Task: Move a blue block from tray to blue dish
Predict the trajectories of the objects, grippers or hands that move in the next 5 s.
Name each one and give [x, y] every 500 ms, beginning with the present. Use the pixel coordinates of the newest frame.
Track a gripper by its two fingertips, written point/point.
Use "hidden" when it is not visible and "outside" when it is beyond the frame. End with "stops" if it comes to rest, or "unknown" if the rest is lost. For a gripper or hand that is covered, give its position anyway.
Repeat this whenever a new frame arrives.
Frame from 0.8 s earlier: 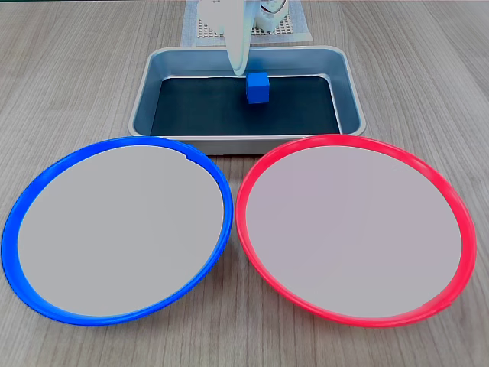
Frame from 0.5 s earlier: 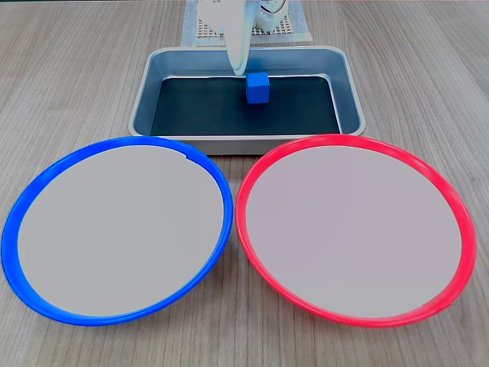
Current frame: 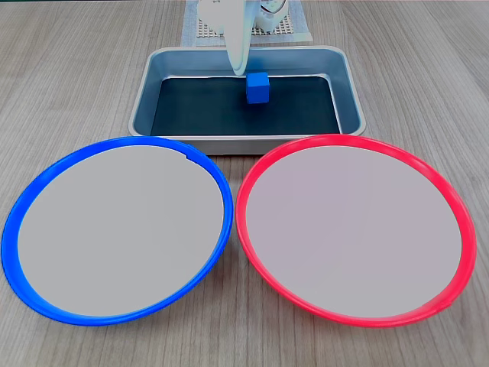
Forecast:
blue block: [258, 88] [258, 88] [258, 88] [258, 88] [254, 89] [249, 84] [178, 141] [134, 222] [138, 247] stops
white robot gripper: [239, 74]/[238, 69] [232, 74]/[231, 69] [231, 69]/[251, 67] [231, 69]/[269, 69] [231, 87]/[269, 84] [234, 86]/[264, 86] [168, 136]/[193, 150] [113, 182]/[133, 226] outside outside [241, 69]/[240, 62]

